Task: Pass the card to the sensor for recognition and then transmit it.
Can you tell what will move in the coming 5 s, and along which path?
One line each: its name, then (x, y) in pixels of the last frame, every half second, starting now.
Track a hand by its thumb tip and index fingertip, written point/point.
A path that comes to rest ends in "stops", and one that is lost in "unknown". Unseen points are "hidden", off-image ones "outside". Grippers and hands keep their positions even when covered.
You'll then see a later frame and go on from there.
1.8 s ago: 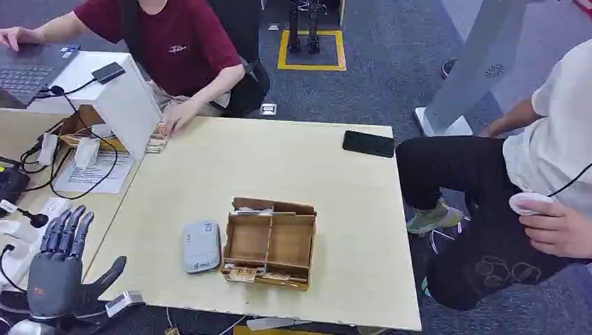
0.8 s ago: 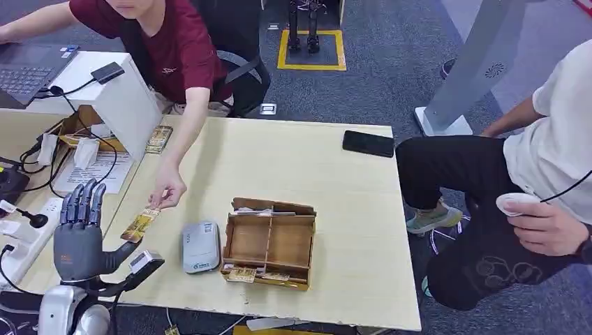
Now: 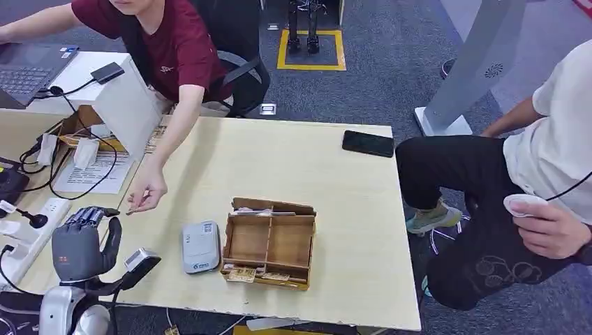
gold card: (115, 215) (119, 216) (146, 223) (172, 230) (198, 238) (198, 238) (196, 237) (188, 227) (145, 194) (120, 166) (121, 156)
round white wired device: (526, 205) (552, 182) (530, 185) (508, 188) (487, 192) (476, 210) (496, 194) (509, 191) (491, 185) (472, 176) (501, 161)
robot hand: (115, 218)/(118, 212) (115, 218)/(119, 211) (142, 226)/(143, 217) (170, 234)/(166, 223) (198, 242)/(190, 230) (195, 241)/(189, 227) (194, 238)/(196, 230) (185, 229)/(177, 224) (141, 198)/(125, 196) (115, 171)/(99, 167) (115, 164)/(99, 157)
right-side hand of person in maroon: (132, 207)/(131, 212) (144, 167)/(145, 182) (149, 153)/(146, 170) (153, 139)/(147, 157) (157, 125)/(148, 144) (158, 124)/(150, 141) (157, 127)/(154, 142) (157, 127)/(153, 142) (152, 131)/(152, 143) (142, 144)/(141, 155) (139, 151)/(133, 161)
hand of person in white: (541, 202)/(512, 207) (554, 172)/(527, 184) (531, 176)/(507, 188) (508, 180)/(487, 192) (486, 183)/(466, 196) (475, 201)/(459, 213) (500, 185)/(476, 194) (512, 179)/(488, 191) (495, 175)/(472, 187) (478, 168)/(454, 178) (510, 155)/(482, 159)

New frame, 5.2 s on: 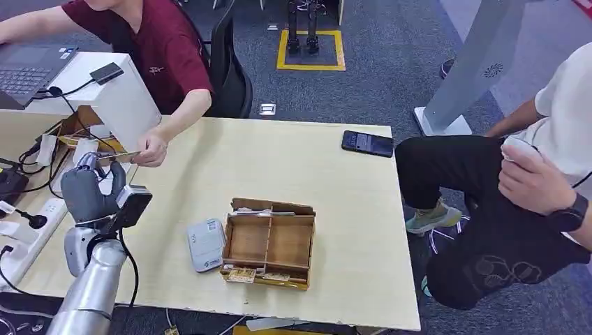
gold card: (120, 155) (161, 137) stops
grey card reader: (207, 244) (207, 244) (207, 244) (207, 246) (205, 247) (199, 247) (193, 247) stops
round white wired device: (523, 153) (573, 141) (574, 157) (561, 170) (551, 179) (547, 174) (544, 168) (541, 168) (539, 170) (536, 172) (535, 173)
robot hand: (115, 163)/(98, 155) (162, 186)/(110, 142) (227, 264)/(209, 194) (226, 285)/(217, 222) (226, 302)/(224, 244) (227, 296)/(225, 243) (228, 291)/(226, 242) (243, 299)/(241, 250) (243, 294)/(243, 253) (243, 288)/(245, 256) (240, 279)/(245, 267)
right-side hand of person in maroon: (140, 151)/(132, 160) (166, 137)/(158, 149) (154, 144)/(154, 155) (162, 184)/(170, 194) (169, 217)/(183, 226) (171, 222)/(183, 231) (174, 226)/(182, 236) (177, 204)/(184, 209) (177, 202)/(186, 209) stops
hand of person in white: (534, 150)/(503, 148) (580, 135)/(556, 132) (581, 151)/(557, 147) (565, 163)/(541, 157) (552, 171)/(529, 164) (549, 166)/(527, 159) (546, 160)/(524, 153) (542, 160)/(521, 154) (540, 161)/(519, 155) stops

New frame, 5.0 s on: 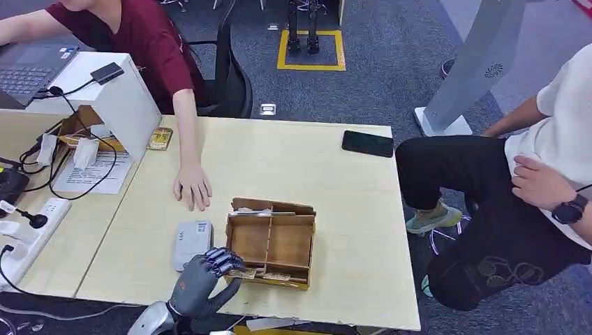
gold card: (242, 274) (240, 275) (240, 275) (237, 281) (234, 285) (231, 288) (233, 279) (235, 272) stops
brown divided box: (269, 243) (266, 249) (266, 250) (259, 265) (255, 274) (255, 274) (260, 258) (264, 249) stops
round white wired device: (535, 173) (536, 176) (536, 176) (536, 176) (536, 176) (536, 176) (536, 176) (550, 171) (558, 169) (558, 171) (549, 176)
robot hand: (240, 279)/(245, 267) (238, 277)/(242, 269) (239, 278)/(243, 270) (242, 282)/(247, 265) (244, 286)/(249, 258) (246, 292)/(246, 247) (247, 294)/(245, 243) (246, 294)/(245, 243) (243, 294)/(240, 245) (238, 296)/(232, 247) (235, 295)/(232, 247)
right-side hand of person in maroon: (178, 199)/(191, 210) (178, 199)/(191, 210) (178, 199)/(191, 210) (194, 183)/(204, 195) (208, 185)/(218, 196) (219, 213)/(234, 220) (220, 213)/(233, 220) (222, 207)/(232, 213) (225, 208)/(236, 212) stops
hand of person in white: (536, 163)/(515, 158) (538, 165)/(516, 160) (538, 165)/(516, 160) (537, 164)/(515, 159) (536, 164)/(514, 158) (536, 164)/(514, 158) (536, 164)/(514, 158) (553, 160)/(532, 154) (563, 159)/(542, 153) (561, 161)/(539, 155) (551, 165)/(529, 160)

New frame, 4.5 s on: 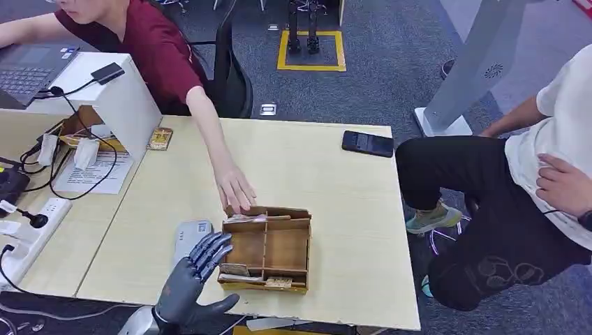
round white wired device: (558, 171) (549, 176) (540, 181) (535, 184) (538, 181) (541, 177) (541, 177) (539, 178) (537, 180) (539, 181) (542, 180)
robot hand: (238, 296)/(232, 247) (235, 295)/(232, 247) (232, 293)/(232, 246) (227, 290)/(232, 245) (225, 289)/(231, 244) (225, 289)/(230, 243) (230, 293)/(232, 244) (234, 298)/(237, 249) (235, 299)/(238, 249) (234, 293)/(240, 255) (233, 288)/(239, 261)
hand of person in white: (561, 161)/(539, 155) (551, 165)/(529, 160) (541, 170)/(518, 165) (535, 171)/(511, 168) (538, 169)/(515, 165) (543, 166)/(521, 161) (543, 166)/(522, 160) (541, 166)/(519, 161) (539, 167)/(516, 163) (540, 170)/(517, 166) (545, 170)/(521, 167)

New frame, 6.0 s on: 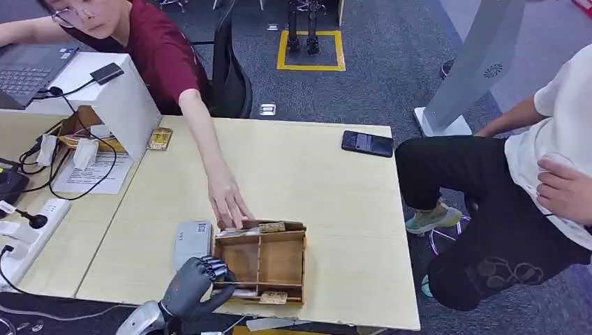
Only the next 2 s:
gold card: (228, 284) (216, 268) (194, 250) (179, 229) (163, 208)
brown divided box: (259, 262) (259, 262) (258, 260) (265, 255) (272, 249)
round white wired device: (558, 168) (562, 167) (566, 165) (554, 171) (541, 177)
robot hand: (231, 287)/(228, 276) (217, 269)/(209, 256) (199, 257)/(199, 244) (185, 237)/(184, 224) (170, 216)/(169, 203)
right-side hand of person in maroon: (219, 225)/(229, 228) (218, 225)/(229, 228) (222, 220)/(229, 223) (190, 200)/(196, 208) (159, 179)/(162, 193)
hand of person in white: (563, 164)/(538, 163) (568, 163)/(544, 161) (573, 160)/(549, 158) (562, 167)/(535, 167) (552, 174)/(522, 177)

